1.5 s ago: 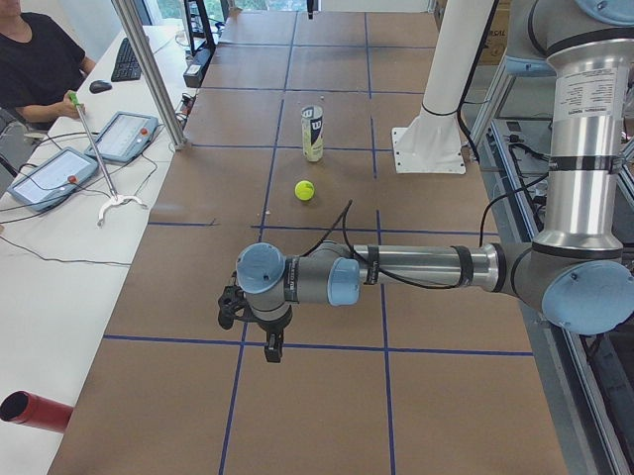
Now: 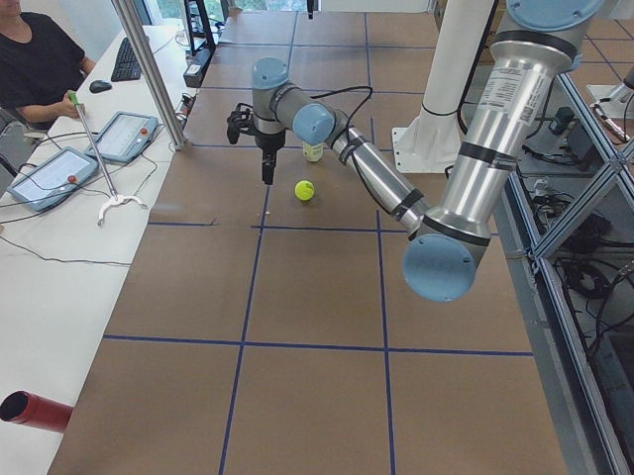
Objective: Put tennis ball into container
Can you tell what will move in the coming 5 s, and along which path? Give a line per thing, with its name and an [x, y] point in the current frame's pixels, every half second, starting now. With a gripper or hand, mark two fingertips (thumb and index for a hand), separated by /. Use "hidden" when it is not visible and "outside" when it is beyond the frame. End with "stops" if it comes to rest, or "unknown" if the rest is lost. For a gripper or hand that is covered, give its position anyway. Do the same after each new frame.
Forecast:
yellow tennis ball: [304, 190] [304, 190] [304, 190] [304, 190] [304, 190] [304, 189] [302, 178] [300, 167] [302, 144] [307, 114] [311, 91]
human hand: [72, 94]/[82, 105] [72, 94]/[82, 105] [72, 94]/[82, 105] [72, 94]/[82, 105] [72, 94]/[82, 105] [73, 93]/[83, 104] [78, 88]/[86, 95] [82, 82]/[89, 86] [88, 76]/[96, 79] [93, 70]/[104, 73] [96, 64]/[108, 67]
robot's left gripper: [273, 180]/[277, 156] [294, 173]/[298, 153] [300, 186]/[302, 167] [305, 192]/[308, 174] [306, 197]/[308, 179] [305, 200]/[306, 182] [307, 200]/[308, 182] [304, 185]/[305, 172] [298, 144]/[299, 131] [307, 106]/[306, 94] [316, 99]/[313, 87]

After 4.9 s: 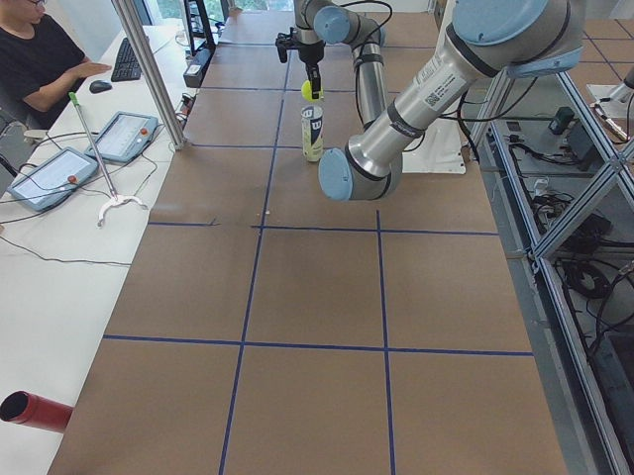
yellow tennis ball: [311, 90] [309, 94] [307, 98] [307, 104] [310, 112] [312, 118] stops
human hand: [98, 65]/[111, 67] [88, 60]/[96, 65] [78, 67]/[83, 71] [71, 78]/[77, 82] [76, 86]/[83, 95] [78, 91]/[87, 103] stops
robot's left gripper: [316, 98]/[313, 87] [314, 102]/[311, 90] [311, 107]/[308, 95] [311, 111]/[308, 95] [315, 105]/[312, 87] [282, 129]/[287, 111] [228, 204]/[242, 182] [240, 317]/[254, 286] [267, 367]/[277, 331] [271, 365]/[279, 329] [274, 365]/[282, 329]

